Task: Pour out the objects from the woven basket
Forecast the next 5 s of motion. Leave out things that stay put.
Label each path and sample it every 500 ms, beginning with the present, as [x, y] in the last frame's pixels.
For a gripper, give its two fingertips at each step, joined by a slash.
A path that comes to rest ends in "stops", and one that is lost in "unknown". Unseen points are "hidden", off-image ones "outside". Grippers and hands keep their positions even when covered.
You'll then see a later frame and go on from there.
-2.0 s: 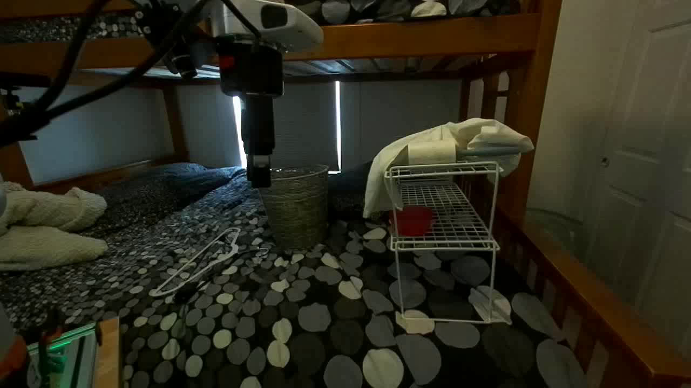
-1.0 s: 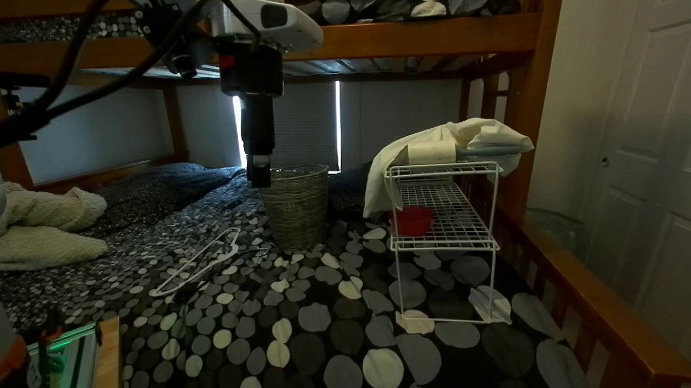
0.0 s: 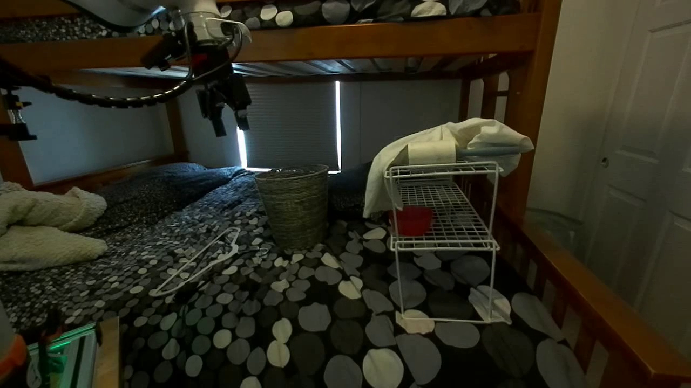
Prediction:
woven basket: [294, 206] [294, 206] [294, 206] [294, 206] [293, 206] [289, 208] [285, 213] [277, 209] [268, 201] [277, 195] [292, 186]
gripper: [246, 130]/[225, 136] [253, 166]/[243, 160] [283, 177]/[279, 167] [286, 187]/[282, 179] [284, 198]/[283, 196] [289, 193]/[288, 192] [288, 186]/[288, 186] [267, 159]/[268, 161] [266, 139]/[267, 143] [287, 139]/[286, 142] [302, 130]/[300, 133]

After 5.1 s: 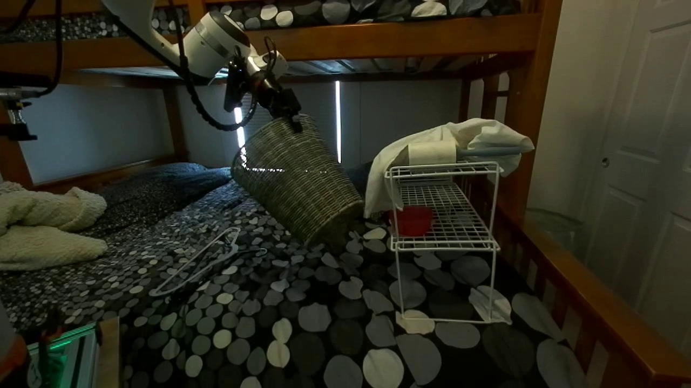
woven basket: [296, 183] [276, 193] [282, 226] [275, 228] stops
gripper: [303, 131]/[302, 134] [288, 158]/[286, 159] [286, 169]/[282, 170] [299, 153]/[288, 151] [288, 200]/[285, 196] [288, 205]/[284, 198] [289, 216]/[284, 206] [286, 200]/[277, 193] [284, 208]/[275, 201] [283, 217]/[276, 211] [280, 217]/[279, 216]

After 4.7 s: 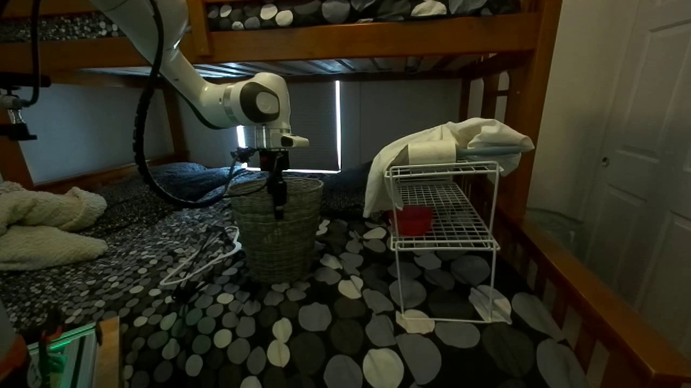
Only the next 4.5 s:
woven basket: [276, 228] [277, 226] [279, 206] [270, 160] [262, 155] [229, 129] [241, 117] [251, 108] [268, 106] [245, 85]
gripper: [281, 218]/[277, 215] [281, 214]/[280, 213] [299, 176]/[298, 176] [285, 114]/[284, 117] [271, 98]/[269, 102] [246, 70]/[245, 75] [256, 63]/[254, 68] [260, 55]/[258, 59] [264, 56]/[263, 60] [235, 28]/[235, 33]

